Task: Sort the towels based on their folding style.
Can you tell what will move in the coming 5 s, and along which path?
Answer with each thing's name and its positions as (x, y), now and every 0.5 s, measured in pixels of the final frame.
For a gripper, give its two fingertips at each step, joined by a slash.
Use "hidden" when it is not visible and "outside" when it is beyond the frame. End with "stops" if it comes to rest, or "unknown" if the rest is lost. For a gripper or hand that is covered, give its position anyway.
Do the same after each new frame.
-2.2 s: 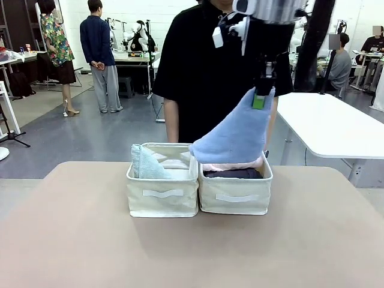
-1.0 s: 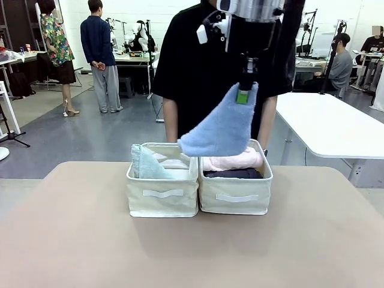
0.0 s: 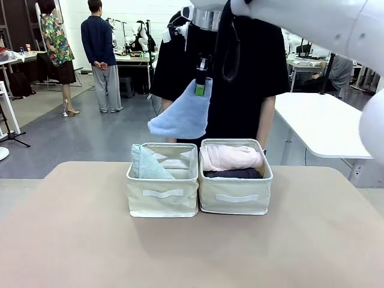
blue triangle-folded towel: (185, 116) (180, 123) (179, 126) (176, 132) (174, 142) (175, 151) (176, 160) (176, 166) stops
robot's right gripper: (200, 93)/(199, 95) (194, 102)/(193, 104) (193, 102)/(192, 104) (190, 111)/(189, 113) (190, 119)/(189, 121) (190, 130)/(189, 131) (188, 141)/(188, 142) (186, 149)/(186, 151) (186, 153)/(185, 156) (186, 145)/(185, 152) (187, 143)/(185, 152)

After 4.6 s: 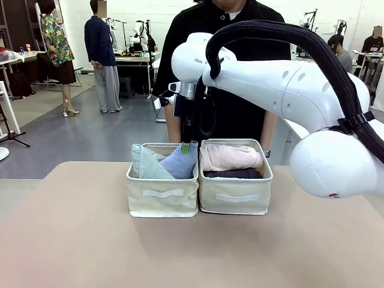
robot's right gripper: (186, 144)/(185, 152) (187, 143)/(185, 151) (214, 110)/(213, 120) (278, 90)/(271, 102) (325, 131)/(317, 149) (317, 135)/(309, 153) (318, 134)/(311, 153) (319, 133)/(312, 152) outside outside outside

